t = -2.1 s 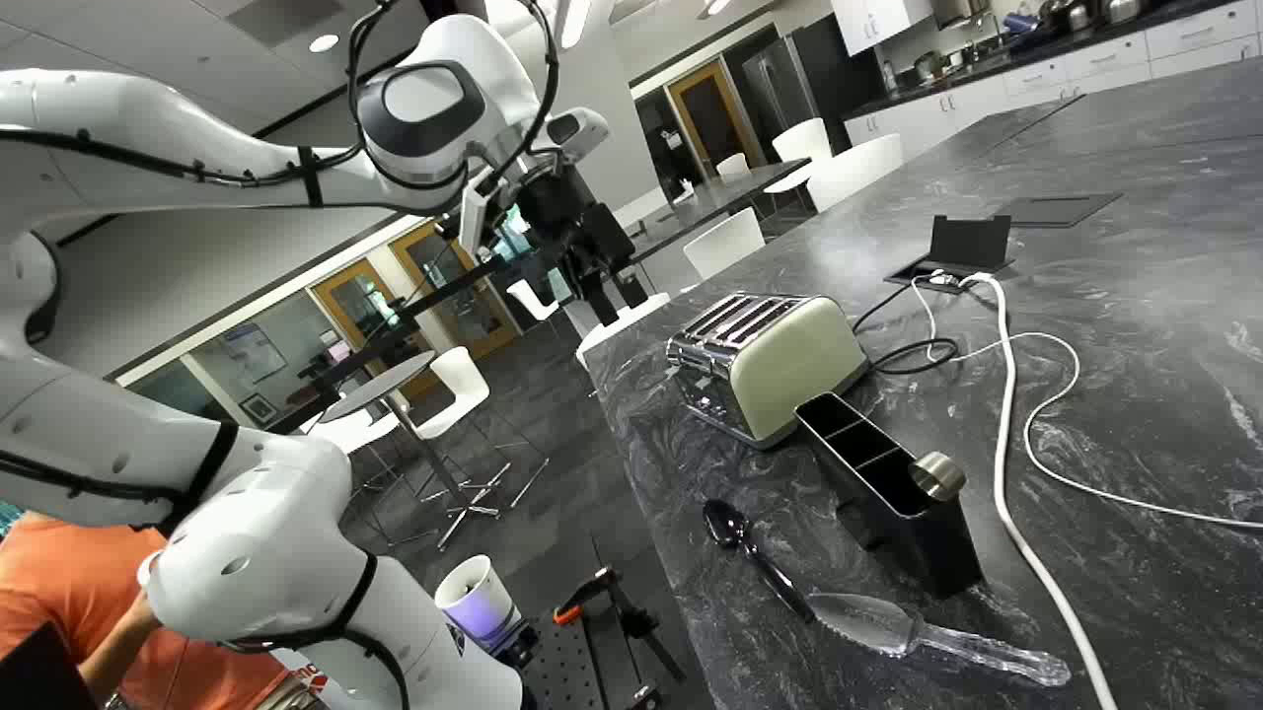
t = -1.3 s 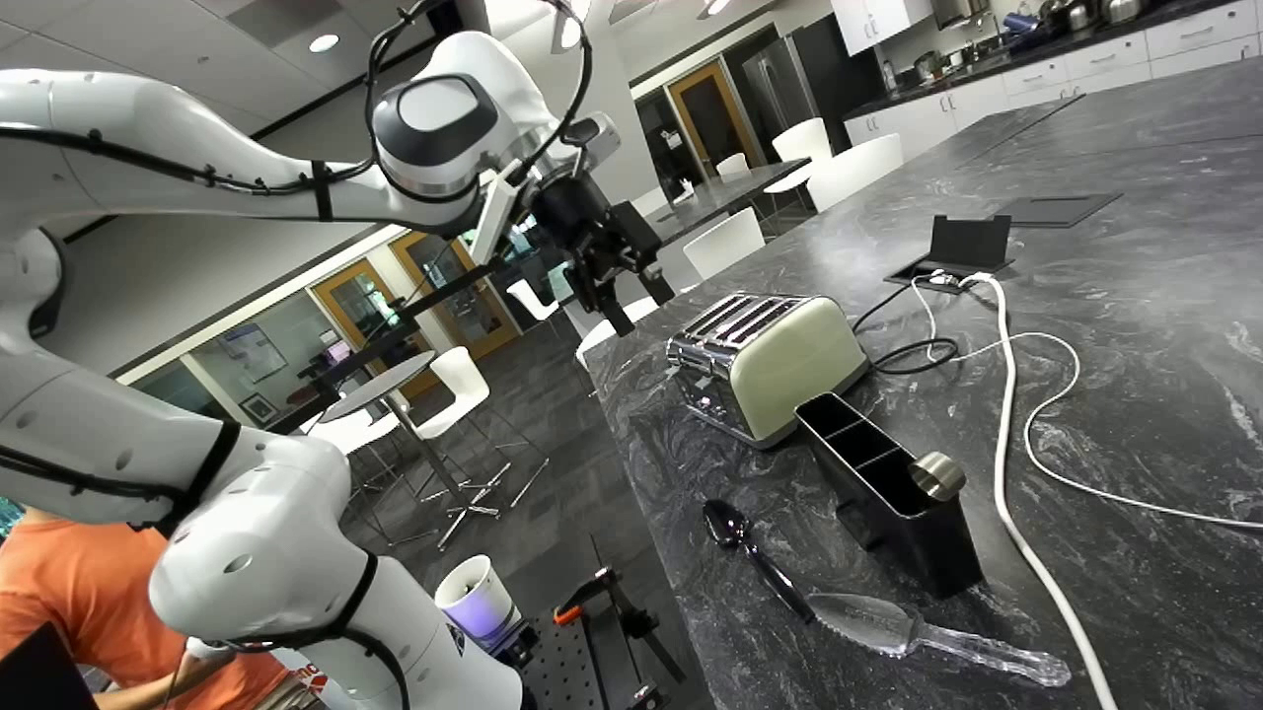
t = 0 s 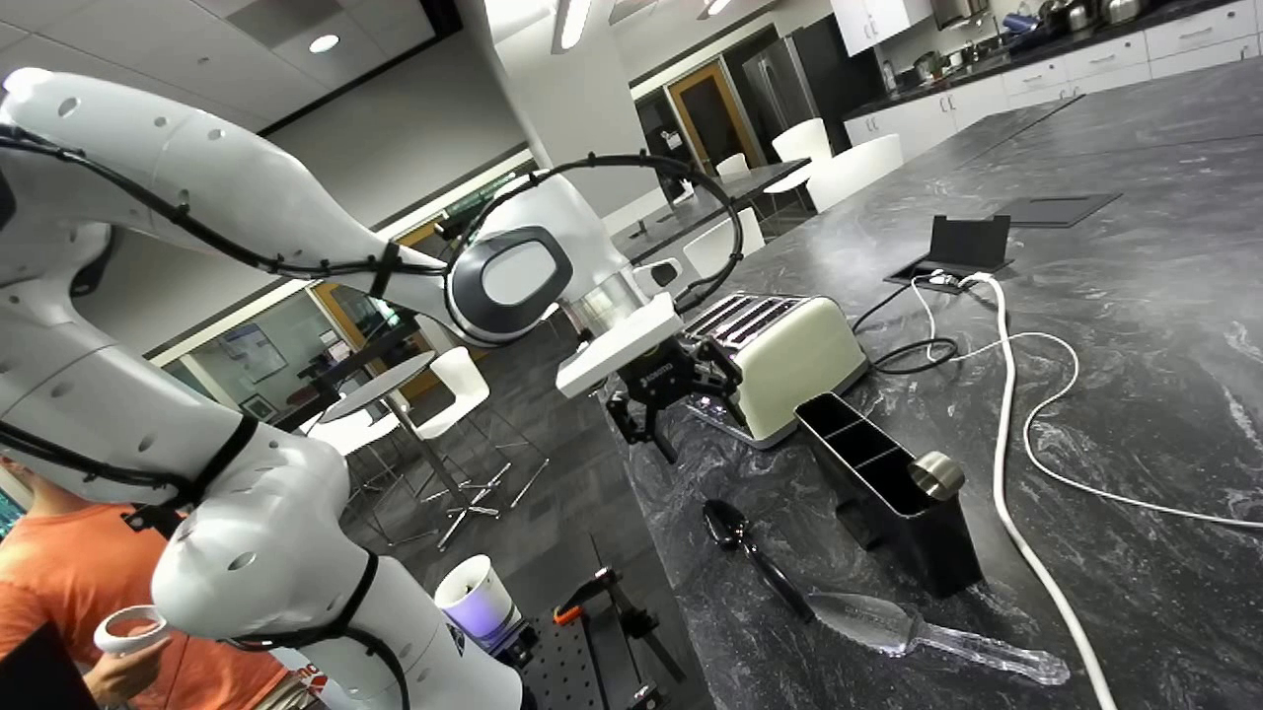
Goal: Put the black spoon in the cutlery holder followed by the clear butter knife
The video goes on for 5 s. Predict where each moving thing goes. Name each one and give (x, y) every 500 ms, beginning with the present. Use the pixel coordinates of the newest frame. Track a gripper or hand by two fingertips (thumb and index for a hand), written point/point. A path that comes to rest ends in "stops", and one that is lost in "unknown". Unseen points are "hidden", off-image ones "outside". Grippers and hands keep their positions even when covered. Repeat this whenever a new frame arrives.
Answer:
black spoon: (758, 556) (758, 556) (758, 556) (758, 556) (758, 556) (758, 556) (738, 533) (729, 474) (721, 407) (715, 372) (718, 345)
human hand: (134, 639)/(170, 639) (144, 670)/(172, 680) (144, 684)/(172, 696) (150, 688)/(179, 700) (155, 684)/(183, 699) (153, 672)/(179, 687) (109, 635)/(141, 649) (73, 635)/(107, 652) (87, 625)/(120, 636) (144, 642)/(175, 652) (198, 661)/(226, 671)
gripper: (742, 421)/(679, 457) (742, 446)/(684, 484) (749, 501)/(691, 535) (757, 522)/(701, 556) (755, 533)/(715, 557) (745, 542)/(736, 548) (735, 522)/(726, 527) (729, 456)/(720, 460) (720, 382)/(711, 387) (704, 363)/(695, 368) (693, 298)/(684, 303)

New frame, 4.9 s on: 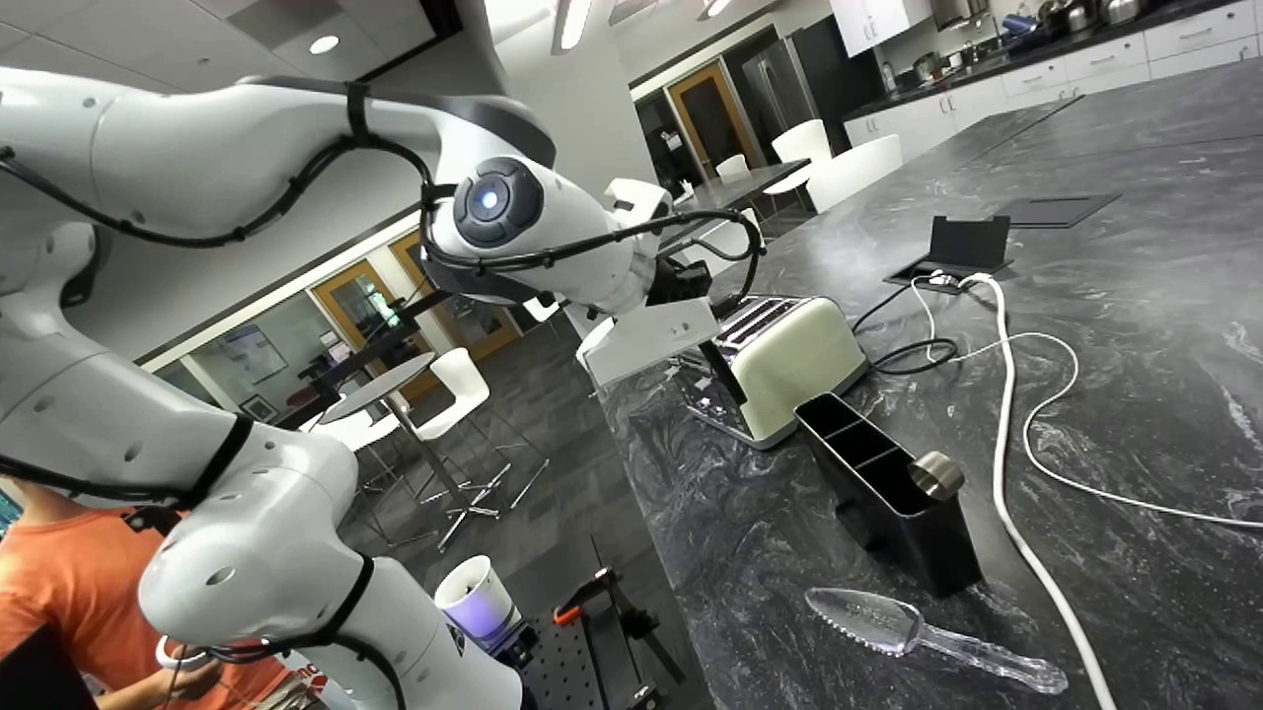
black spoon: (710, 349) (738, 335) (765, 327) (792, 350) (815, 374) (828, 392) (834, 404) stops
human hand: (191, 659)/(219, 669) (217, 668)/(244, 679) (240, 677)/(267, 689) (246, 683)/(273, 695) (255, 688)/(282, 700) (262, 688)/(289, 701) (265, 684)/(291, 697) (228, 669)/(255, 680) (176, 658)/(204, 668) (143, 665)/(170, 677) (145, 648)/(173, 661)
gripper: (695, 313)/(685, 317) (701, 284)/(692, 290) (741, 292)/(732, 297) (774, 312)/(764, 317) (786, 335)/(776, 338) (805, 357)/(795, 360) (824, 374)/(813, 376) (846, 372)/(807, 380) (843, 327)/(777, 353) (825, 386)/(756, 423) (822, 474)/(749, 510)

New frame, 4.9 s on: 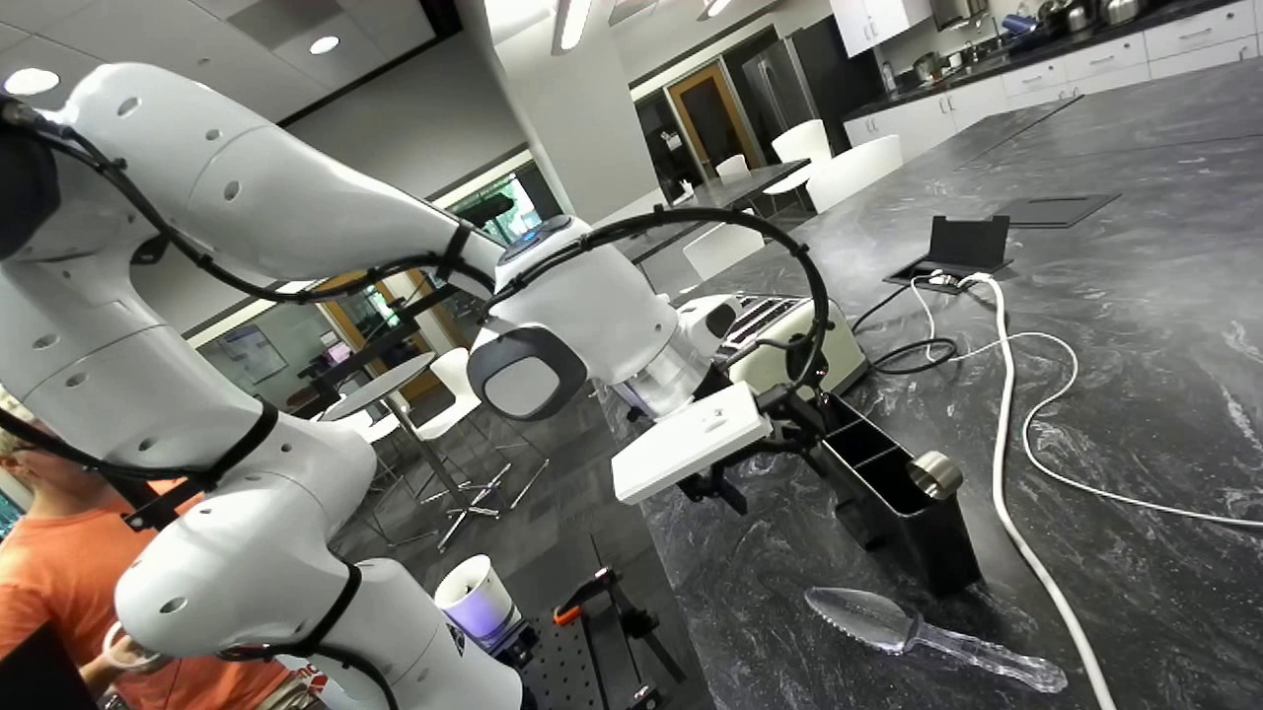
human hand: (130, 639)/(158, 651) (186, 672)/(213, 688) (216, 678)/(243, 695) (234, 688)/(260, 702) outside outside outside outside outside outside (184, 688)/(209, 704)
gripper: (822, 469)/(750, 505) (830, 492)/(755, 534) (888, 566)/(804, 632) (910, 561)/(838, 628) (949, 581)/(877, 648) (987, 596)/(910, 660) (1013, 607)/(934, 670) (1010, 612)/(934, 674) (994, 630)/(936, 677) (986, 645)/(962, 664) (1015, 686)/(988, 707)

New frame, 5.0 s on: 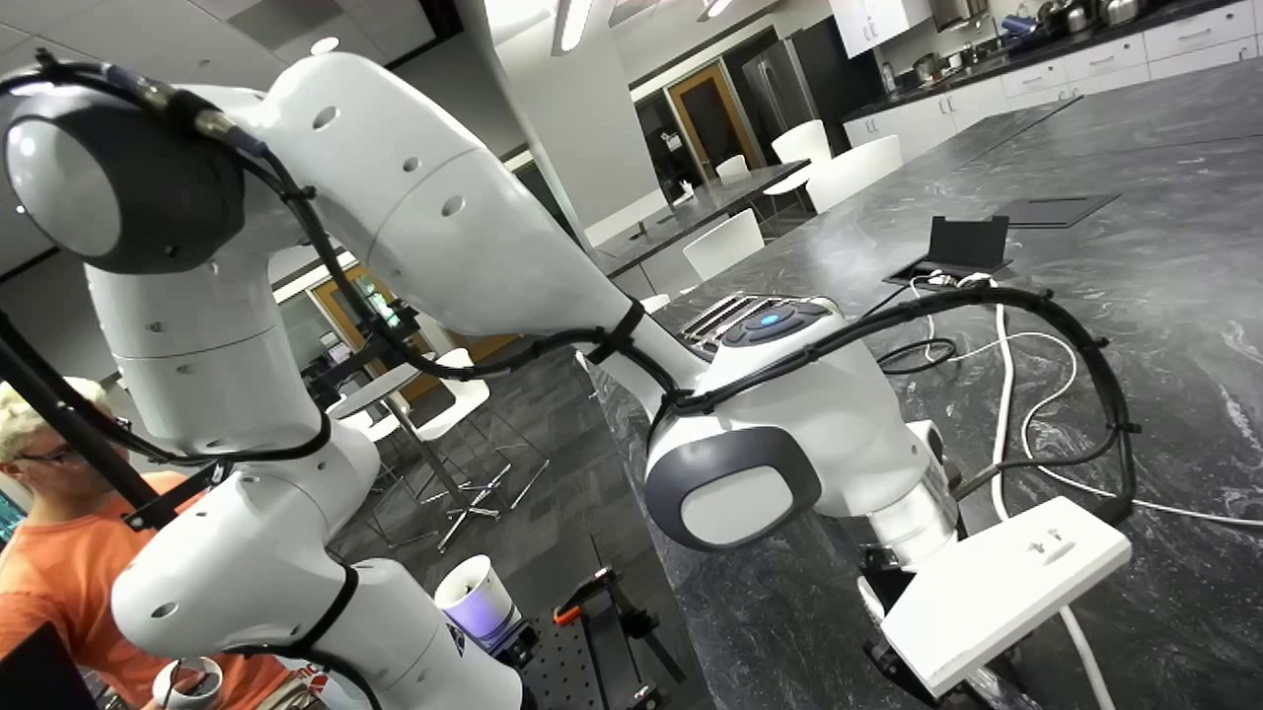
clear plastic knife: (941, 651) (873, 621) (767, 511) (691, 410) (683, 357) hidden hidden hidden hidden hidden hidden
human hand: (184, 688)/(209, 704) (147, 651)/(176, 662) (152, 627)/(179, 635) (174, 617)/(201, 623) (211, 630)/(241, 638) (197, 636)/(227, 650) (186, 659)/(215, 674) (195, 678)/(224, 692) (206, 678)/(232, 696) (209, 683)/(237, 700) (213, 686)/(239, 702)
gripper: (1015, 686)/(988, 707) (956, 673)/(927, 697) (799, 551)/(773, 569) (726, 433)/(703, 447) (726, 358)/(706, 369) (760, 378)/(740, 387) (735, 363)/(716, 372) (767, 355)/(746, 363) (814, 357)/(791, 363) (842, 380)/(818, 384) (853, 401)/(830, 404)

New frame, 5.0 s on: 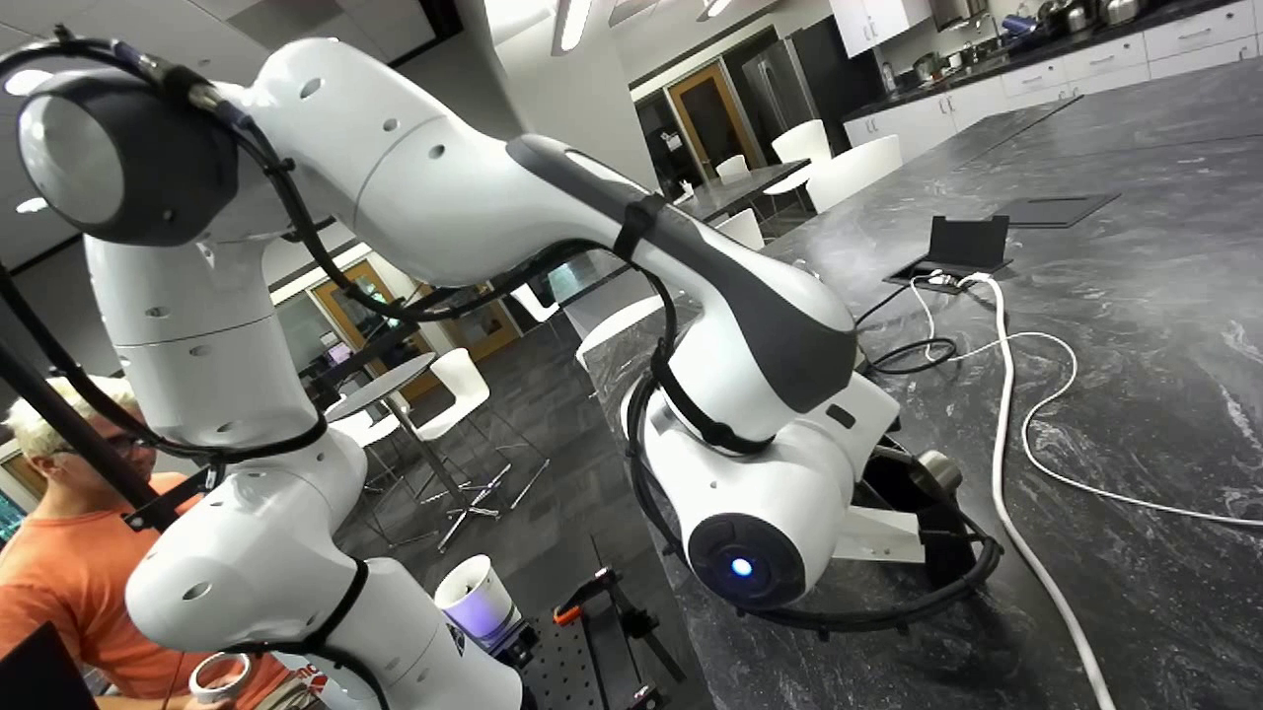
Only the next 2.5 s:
human hand: (213, 686)/(239, 702) (206, 691)/(232, 705) (196, 689)/(223, 703) (172, 648)/(196, 663) (147, 607)/(169, 623) (134, 586)/(154, 602)
gripper: (853, 401)/(830, 404) (865, 411)/(841, 413) (888, 397)/(835, 406) (890, 377)/(813, 399) (821, 383)/(749, 413) (808, 349)/(738, 391)

